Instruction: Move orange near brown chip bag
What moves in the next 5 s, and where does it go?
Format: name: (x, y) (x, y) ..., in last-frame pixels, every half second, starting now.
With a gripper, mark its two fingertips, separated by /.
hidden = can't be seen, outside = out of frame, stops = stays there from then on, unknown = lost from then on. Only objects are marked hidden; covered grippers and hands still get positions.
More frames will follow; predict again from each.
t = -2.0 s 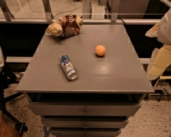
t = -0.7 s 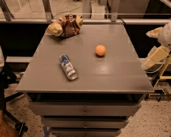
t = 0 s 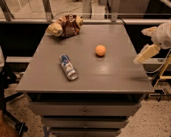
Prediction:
orange: (100, 50) (100, 50) (100, 50) (100, 50) (100, 50) (100, 50) (100, 50) (100, 50) (100, 50) (100, 50) (102, 45)
robot gripper: (135, 62)/(142, 31) (126, 59)/(131, 31) (116, 57)/(122, 31) (109, 57)/(115, 32) (106, 59)/(112, 35) (103, 61)/(110, 38) (101, 62)/(108, 40) (100, 61)/(107, 40) (98, 58)/(104, 42) (96, 54)/(99, 44) (98, 48)/(100, 40)

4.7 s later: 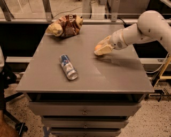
orange: (100, 50) (103, 43) (104, 41) (101, 34) (94, 31) (87, 30) (82, 31) (81, 32) (81, 33) stops
robot gripper: (95, 53)/(98, 44) (99, 46)/(101, 38) (100, 44)/(103, 35) (97, 37)/(100, 29) (90, 34)/(94, 26) (83, 33)/(87, 26) (78, 33)/(82, 26) (76, 34)/(81, 27) (76, 34)/(81, 28) (76, 35)/(81, 28) (75, 36)/(81, 28)

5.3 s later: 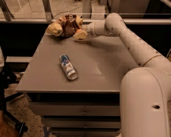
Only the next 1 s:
robot gripper: (74, 37)/(81, 28) (77, 37)/(92, 21) (85, 33)/(103, 18)

